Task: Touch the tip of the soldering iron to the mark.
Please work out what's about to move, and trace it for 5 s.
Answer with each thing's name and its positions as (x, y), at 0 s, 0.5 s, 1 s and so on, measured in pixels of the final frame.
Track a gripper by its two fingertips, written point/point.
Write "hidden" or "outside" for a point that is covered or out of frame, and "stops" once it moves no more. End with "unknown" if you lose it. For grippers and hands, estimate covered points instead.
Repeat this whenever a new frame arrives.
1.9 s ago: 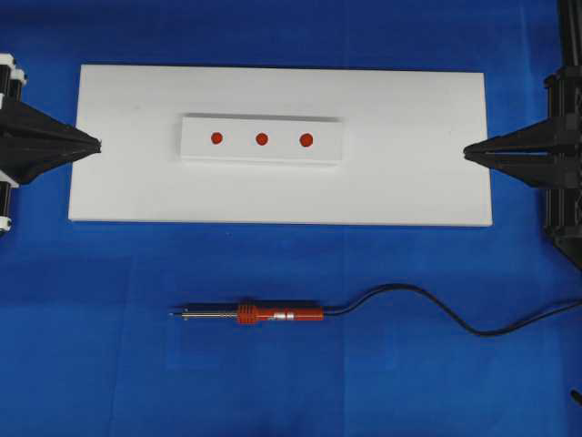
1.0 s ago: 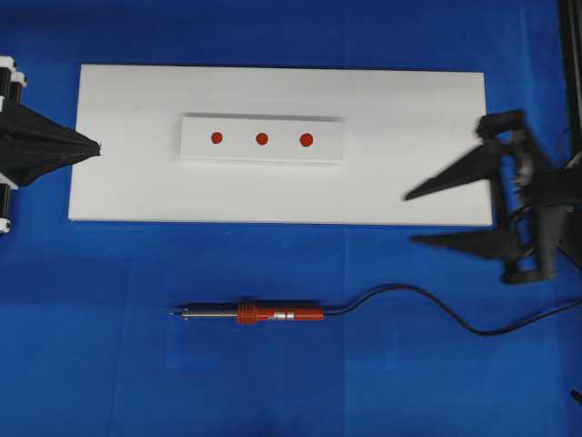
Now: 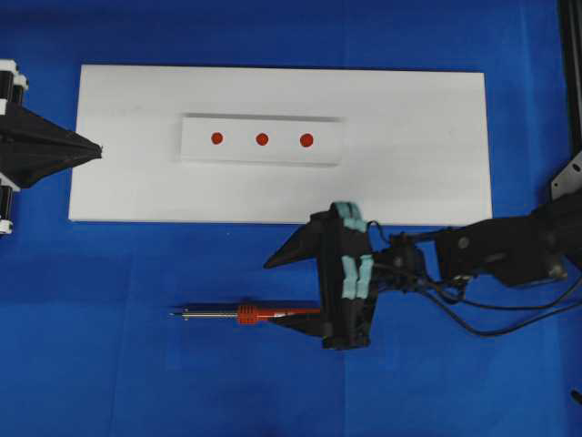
red-handled soldering iron: (249, 314) (249, 314) (249, 314) (255, 309) (262, 303) (269, 296) (270, 218) (270, 131) (283, 102) (303, 104) (306, 105)
robot's right gripper: (273, 326)/(273, 265) (262, 342)/(268, 288) (265, 323)/(266, 314) (265, 322)/(265, 315) (281, 314)/(281, 305) (291, 304)/(290, 295) (287, 263)/(287, 254) (287, 137)/(288, 128) (295, 106)/(296, 97) (322, 111)/(323, 103) (323, 111)/(323, 103)

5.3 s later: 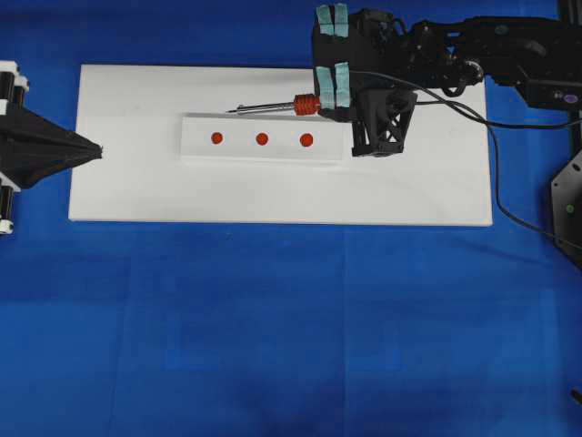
red-handled soldering iron: (306, 105) (303, 109) (293, 124) (289, 129) (289, 129) (289, 129) (289, 126) (288, 112) (293, 104) (313, 105) (349, 105)
robot's right gripper: (322, 111)/(323, 103) (318, 116)/(319, 108) (308, 130)/(308, 122) (305, 135)/(305, 127) (304, 135)/(305, 128) (304, 135)/(305, 128) (304, 135)/(304, 127) (306, 116)/(306, 107) (307, 110)/(307, 102) (330, 112)/(330, 104) (368, 113)/(369, 105)

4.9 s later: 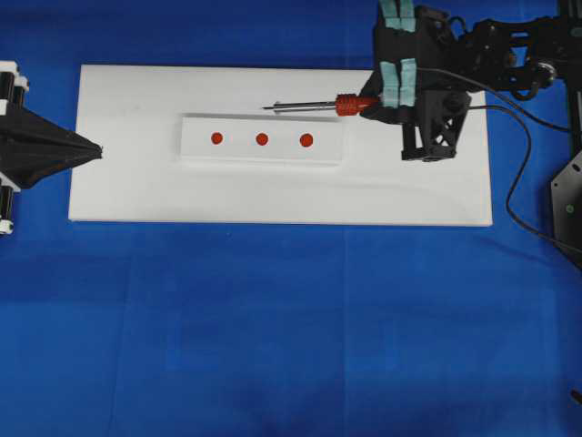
red-handled soldering iron: (348, 105) (352, 106) (352, 106) (350, 109) (338, 129) (336, 131) (334, 132) (333, 133) (333, 133) (332, 129) (335, 112)
robot's right gripper: (365, 113)/(366, 104) (370, 114)/(370, 105) (370, 113)/(370, 105) (369, 116)/(369, 108) (355, 136)/(355, 128) (349, 141)/(350, 134) (349, 141)/(350, 134) (350, 140)/(350, 133) (350, 140)/(350, 133) (351, 140)/(351, 133) (351, 121)/(351, 113)

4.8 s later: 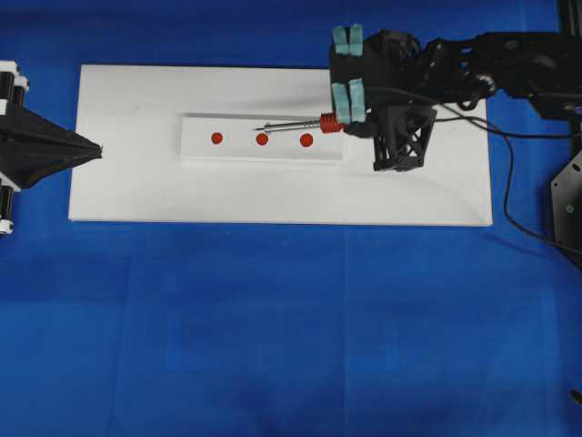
red-handled soldering iron: (332, 123) (340, 93) (347, 83) (372, 89) (409, 99) (416, 104) (416, 105) (412, 111) (393, 124) (386, 129) (382, 133)
robot's right gripper: (348, 130)/(348, 122) (359, 95)/(359, 86) (361, 91)/(362, 82) (389, 97)/(390, 88) (432, 110)/(432, 101) (433, 112)/(434, 103) (434, 112)/(434, 104) (429, 121)/(430, 112) (412, 133)/(412, 125) (396, 144)/(397, 136) (395, 144)/(396, 137)

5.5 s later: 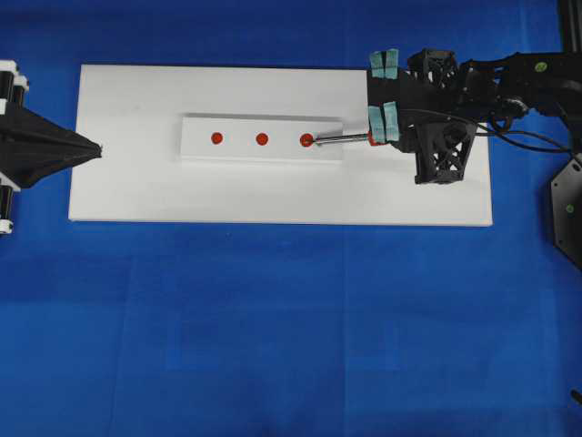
red-handled soldering iron: (378, 137) (378, 137) (382, 132) (390, 121) (397, 112) (401, 171) (392, 229) (353, 257) (294, 265) (255, 274) (249, 287)
robot's right gripper: (395, 144)/(396, 137) (395, 144)/(396, 137) (396, 144)/(397, 137) (411, 119)/(412, 110) (418, 113)/(418, 104) (420, 177)/(420, 168) (413, 256)/(414, 246) (373, 263)/(373, 254) (286, 272)/(287, 263) (270, 284)/(271, 275) (256, 311)/(256, 303)

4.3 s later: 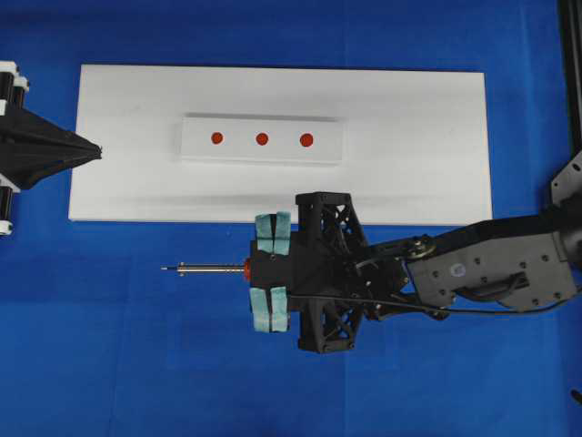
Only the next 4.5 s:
red-handled soldering iron: (257, 269) (252, 282) (246, 294) (240, 307) stops
robot's right gripper: (275, 274)/(276, 265) (261, 302)/(261, 294) (253, 312)/(253, 305) (253, 313)/(253, 306) (252, 330)/(255, 292) (258, 329)/(264, 273) (269, 317)/(275, 253) (263, 182)/(279, 127) (312, 156)/(329, 99) (449, 143)/(464, 81)

